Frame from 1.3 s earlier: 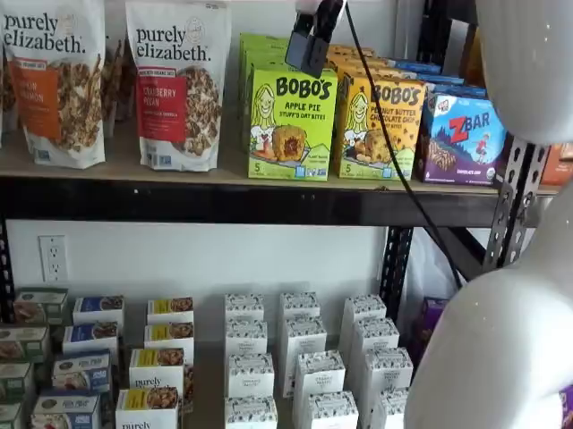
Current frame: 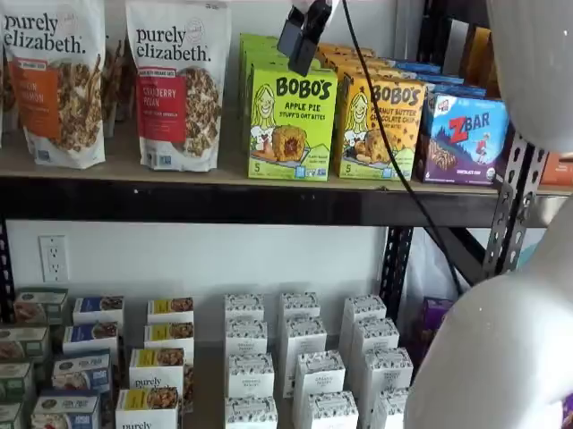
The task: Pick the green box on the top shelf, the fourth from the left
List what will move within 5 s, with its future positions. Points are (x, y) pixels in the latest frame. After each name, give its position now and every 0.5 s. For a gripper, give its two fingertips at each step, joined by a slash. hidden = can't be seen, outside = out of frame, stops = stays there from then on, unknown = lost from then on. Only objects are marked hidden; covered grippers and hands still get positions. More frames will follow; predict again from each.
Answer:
robot gripper: (298, 72)/(284, 52) (300, 72)/(286, 50) (303, 74)/(291, 52) (315, 88)/(302, 64) (317, 96)/(306, 65) (315, 100)/(306, 65) (314, 103)/(307, 67) (313, 102)/(307, 68) (310, 99)/(306, 77) (308, 97)/(306, 80) (309, 93)/(306, 78)

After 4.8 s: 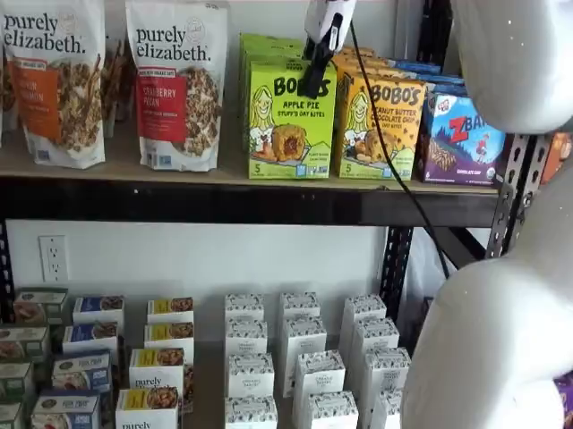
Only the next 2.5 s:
green Bobo's apple pie box: (292, 120) (295, 119) (303, 121) (315, 124) (326, 128) (338, 133)
robot gripper: (308, 96)/(305, 80) (310, 90)/(307, 75) (318, 89)/(314, 74) (329, 91)/(325, 75) (341, 93)/(337, 78) (354, 97)/(348, 81)

